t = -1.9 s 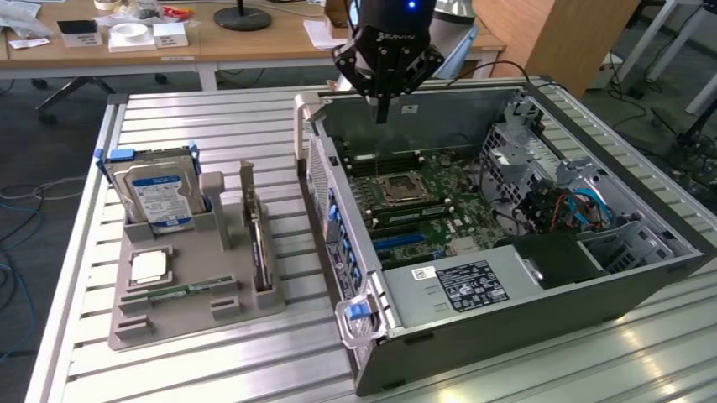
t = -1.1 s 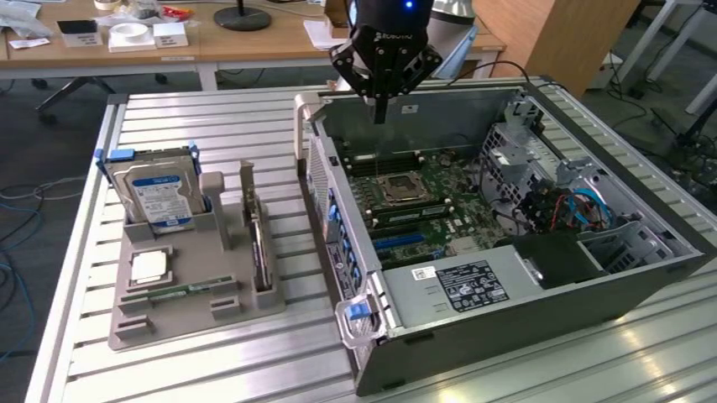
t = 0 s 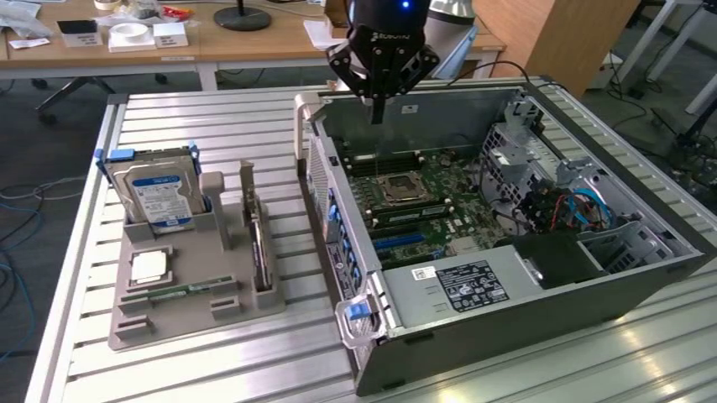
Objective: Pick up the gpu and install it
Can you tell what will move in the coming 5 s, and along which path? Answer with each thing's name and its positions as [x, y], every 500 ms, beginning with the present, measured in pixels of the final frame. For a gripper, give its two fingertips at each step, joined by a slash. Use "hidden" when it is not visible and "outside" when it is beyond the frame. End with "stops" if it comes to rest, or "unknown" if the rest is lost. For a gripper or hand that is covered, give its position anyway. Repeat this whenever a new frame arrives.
gripper: [373, 119]/[373, 119] [372, 119]/[372, 119] [371, 119]/[371, 119] [370, 119]/[369, 119] [368, 120]/[367, 120] [366, 120]/[365, 120] [363, 120]/[363, 120] [361, 120]/[360, 120] stops

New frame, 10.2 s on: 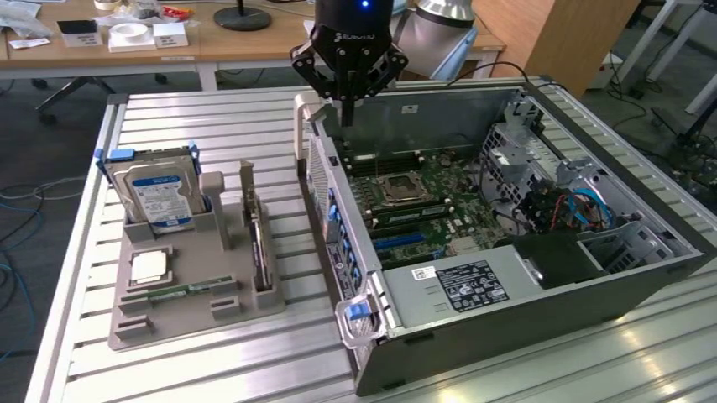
gripper: [344, 122]/[344, 122] [342, 122]/[342, 122] [341, 122]/[341, 122] [340, 122]/[339, 122] [338, 122]/[338, 122] [338, 122]/[337, 122] [336, 123]/[335, 123] [331, 123]/[331, 123] stops

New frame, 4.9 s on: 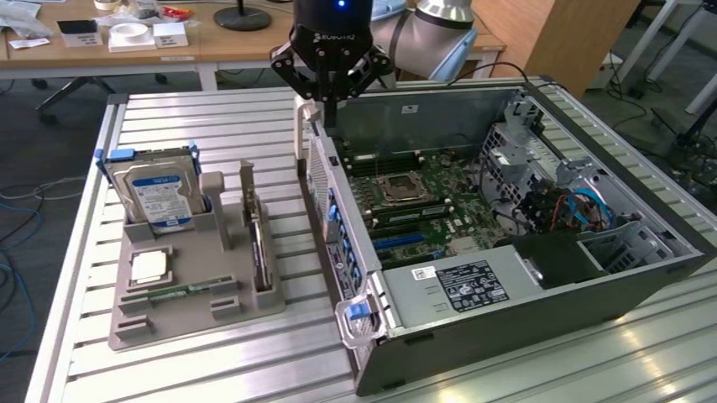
gripper: [327, 123]/[327, 123] [325, 124]/[324, 124] [323, 124]/[323, 124] [323, 124]/[322, 124] [321, 124]/[320, 124] [317, 124]/[316, 124] [313, 125]/[313, 125] [311, 125]/[310, 125] [311, 125]/[310, 125] stops

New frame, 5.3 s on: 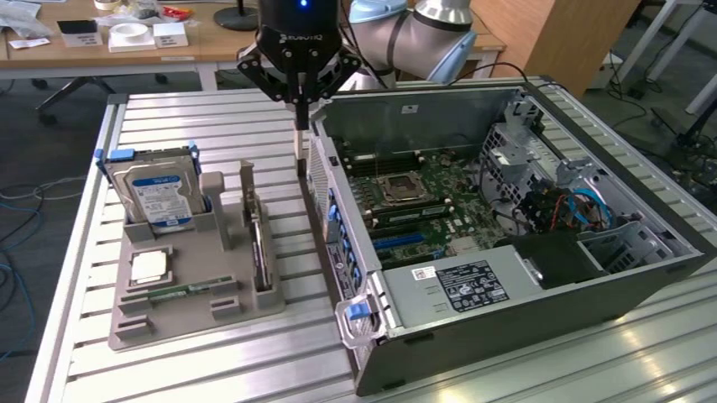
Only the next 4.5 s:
gripper: [301, 126]/[301, 126] [295, 126]/[294, 126] [290, 127]/[289, 127] [288, 127]/[288, 127] [287, 127]/[287, 127] [287, 127]/[286, 127] [285, 127]/[284, 127] [282, 128]/[282, 128] stops

